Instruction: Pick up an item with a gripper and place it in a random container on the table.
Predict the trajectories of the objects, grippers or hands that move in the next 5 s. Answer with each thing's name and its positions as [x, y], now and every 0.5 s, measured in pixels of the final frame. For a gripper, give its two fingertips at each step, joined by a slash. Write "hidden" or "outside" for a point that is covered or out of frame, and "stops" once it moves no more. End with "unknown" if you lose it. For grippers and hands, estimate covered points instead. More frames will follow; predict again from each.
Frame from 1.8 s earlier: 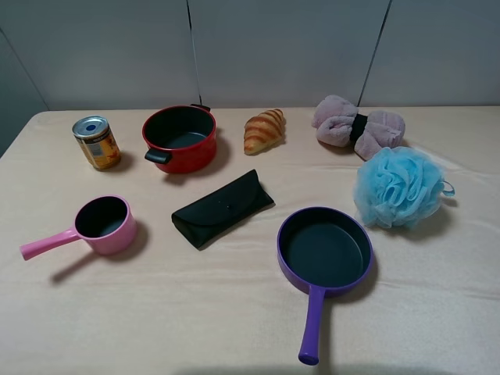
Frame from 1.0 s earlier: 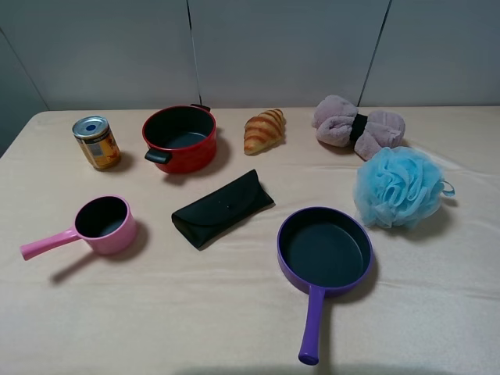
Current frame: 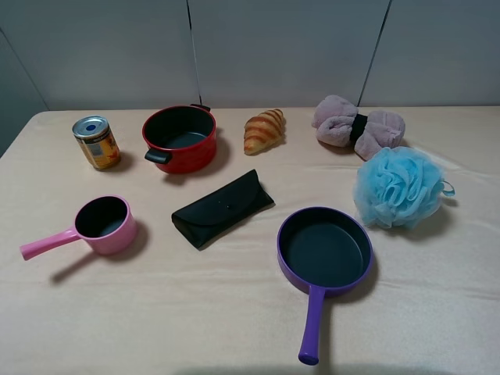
black robot gripper: outside outside outside outside outside [477, 132]/[498, 120] [420, 101]/[474, 84] [352, 70]/[413, 52] [309, 56]/[363, 41] [282, 56]/[330, 45] [271, 75]/[316, 66]

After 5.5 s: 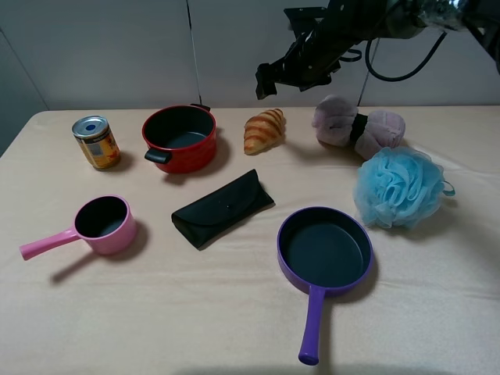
croissant: [264, 131] [264, 131] [264, 131] [264, 131] [264, 131] [264, 131] [265, 129] [274, 112] [289, 96] [302, 91] [305, 130]
black robot gripper: [260, 95]/[302, 88] [246, 111]/[286, 104] [248, 126]/[283, 116] [248, 132]/[282, 122] [251, 131]/[279, 123] [255, 131]/[276, 123] [256, 129]/[277, 120] [264, 112]/[286, 102] [276, 95]/[300, 84] [287, 90]/[312, 77] [290, 128]/[315, 115]

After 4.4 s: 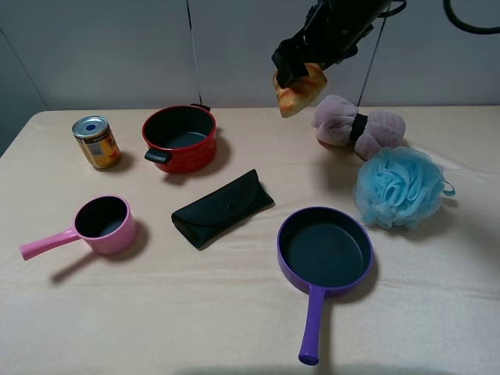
croissant: [301, 84] [305, 122] [309, 161] [310, 201] [315, 225] [319, 239] [322, 241] [320, 236] [317, 227] stops
black robot gripper: [287, 82]/[311, 70] [290, 120]/[314, 107] [293, 159]/[317, 145] [295, 206]/[316, 187] [304, 238]/[321, 215] [313, 261]/[326, 234] [316, 269]/[329, 240] [315, 267]/[327, 237] [313, 263]/[324, 230] stops

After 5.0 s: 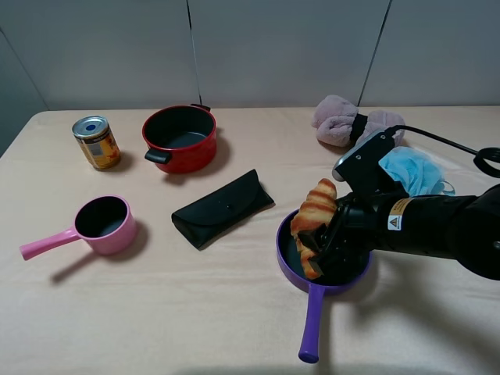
black robot gripper: [313, 263]/[324, 230] [302, 247]/[340, 213] [298, 245]/[343, 205] [300, 245]/[345, 208] [306, 247]/[352, 212] [333, 260]/[385, 220] [385, 269]/[437, 227] [458, 272]/[480, 256] outside outside outside

